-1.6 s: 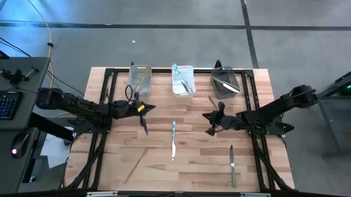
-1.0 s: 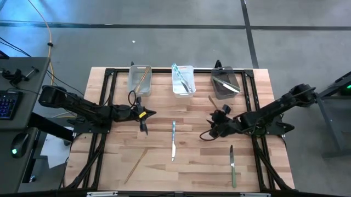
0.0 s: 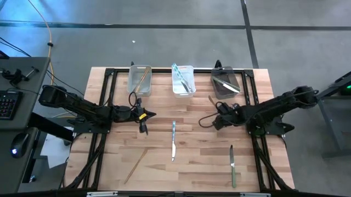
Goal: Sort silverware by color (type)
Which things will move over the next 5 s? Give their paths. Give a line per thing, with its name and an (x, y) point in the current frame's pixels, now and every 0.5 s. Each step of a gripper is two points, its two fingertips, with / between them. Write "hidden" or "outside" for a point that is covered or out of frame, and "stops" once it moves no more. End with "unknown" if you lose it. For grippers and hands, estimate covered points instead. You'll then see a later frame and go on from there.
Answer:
gold knife: (218, 109) (218, 109) (218, 109) (218, 109) (217, 110) (212, 115) (203, 122) (197, 127) (193, 129) (192, 130) (190, 131)
robot's left gripper: (156, 114)/(156, 114) (156, 115)/(156, 115) (156, 115)/(156, 115) (156, 115)/(156, 115) (156, 115)/(156, 115) (156, 118)/(156, 118) (161, 124)/(161, 125) (178, 128)/(177, 131) (187, 129)/(186, 132) (188, 126)/(187, 129) (187, 128)/(187, 128)
robot's right gripper: (217, 116)/(221, 113) (220, 114)/(225, 111) (221, 114)/(225, 111) (220, 114)/(224, 111) (221, 115)/(223, 113) (215, 118)/(215, 118) (206, 126)/(206, 126) (200, 130)/(200, 130) (198, 132)/(198, 131) (195, 133)/(195, 133) (194, 134)/(194, 133)

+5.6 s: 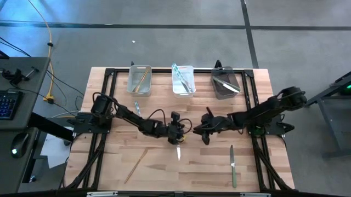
gold knife: (185, 131) (171, 113) (157, 94) (143, 76) (143, 76) (142, 79) stops
robot's left gripper: (185, 125)/(185, 125) (176, 116)/(176, 116) (150, 87)/(150, 87) (142, 75)/(142, 75) (142, 77)/(142, 77) (141, 77)/(143, 77) (149, 80)/(150, 80) (157, 93)/(157, 93) (155, 101)/(155, 101) (154, 104)/(154, 104) (154, 104)/(154, 104)
robot's right gripper: (193, 132)/(193, 130) (200, 123)/(201, 121) (203, 122)/(203, 122) (203, 121)/(203, 121) (203, 121)/(203, 121) (203, 121)/(203, 121) (203, 120)/(203, 120) (198, 122)/(198, 122) (186, 129)/(186, 128) (175, 135)/(178, 129) (173, 132)/(176, 128)

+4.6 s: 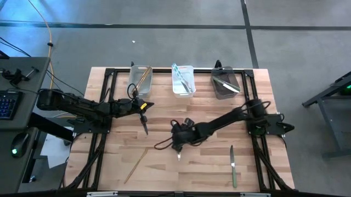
knife with blue patterned handle: (177, 140) (180, 137) (179, 127) (177, 118) (180, 96) (182, 78) stops
robot's right gripper: (174, 136)/(177, 130) (175, 130)/(177, 127) (176, 128)/(176, 128) (175, 113)/(175, 113) (175, 68)/(175, 68) (175, 70)/(176, 70) (176, 71)/(179, 68) (189, 101)/(189, 101) (204, 149)/(204, 149) (230, 175)/(232, 174) (231, 168)/(236, 166)

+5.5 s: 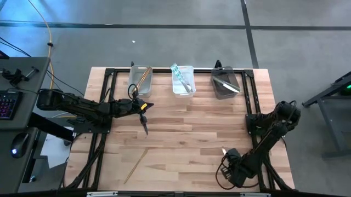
knife with green handle: (231, 166) (225, 139) (219, 113) (220, 106) (220, 106) (220, 106) (220, 107) (219, 106) (213, 105) (218, 95) (225, 83)
robot's right gripper: (232, 166)/(233, 165) (223, 144)/(223, 144) (218, 116)/(218, 116) (226, 88)/(226, 88) (226, 101)/(226, 101) (228, 114)/(231, 110) (231, 117)/(234, 115) (228, 115)/(229, 115) (223, 116)/(223, 116) (220, 105)/(220, 105) (234, 88)/(234, 88)

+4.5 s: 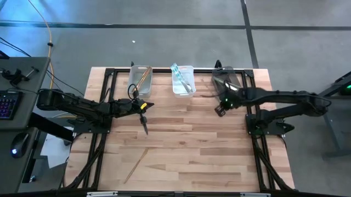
knife with green handle: (218, 95) (225, 83) stops
gold knife: (136, 166) (136, 166) (136, 166) (136, 166) (136, 166) (136, 166) (136, 166) (136, 166) (137, 165) (141, 161) (149, 151)
robot's left gripper: (154, 104)/(154, 104) (154, 104)/(154, 104) (154, 104)/(154, 104) (154, 104)/(154, 104) (155, 110)/(155, 110) (148, 129)/(148, 129) (138, 150)/(138, 150) (139, 163)/(140, 167) (137, 162)/(138, 164) (142, 157)/(142, 157) (153, 145)/(153, 145)
robot's right gripper: (220, 105)/(220, 105) (234, 88)/(234, 88) (241, 90)/(241, 90) (238, 90)/(238, 90) (234, 88)/(237, 85) (213, 88)/(213, 88) (195, 94)/(195, 94) (194, 97)/(194, 97) (194, 99)/(194, 99) (191, 106)/(191, 106) (180, 124)/(180, 122)

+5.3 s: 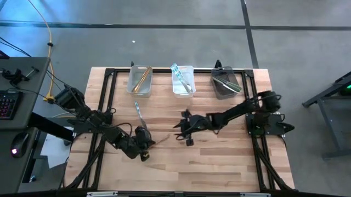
gold knife: (153, 146) (152, 147) (152, 148) (154, 148) (156, 147) (156, 145) (156, 143) (155, 140) (155, 137) (156, 134) (157, 131)
robot's left gripper: (155, 143)/(155, 143) (147, 148)/(147, 151) (139, 150)/(140, 154) (143, 152)/(143, 152) (153, 148)/(153, 148) (157, 146)/(157, 146) (156, 143)/(156, 146) (146, 135)/(147, 139) (155, 133)/(156, 138) (157, 134)/(156, 139) (157, 132)/(157, 133)
robot's right gripper: (175, 134)/(174, 128) (169, 137)/(168, 132) (169, 136)/(168, 132) (169, 139)/(168, 135) (168, 142)/(166, 136) (171, 137)/(170, 135) (168, 137)/(168, 137) (164, 139)/(164, 139) (157, 137)/(157, 137) (157, 134)/(157, 134) (156, 132)/(156, 132)

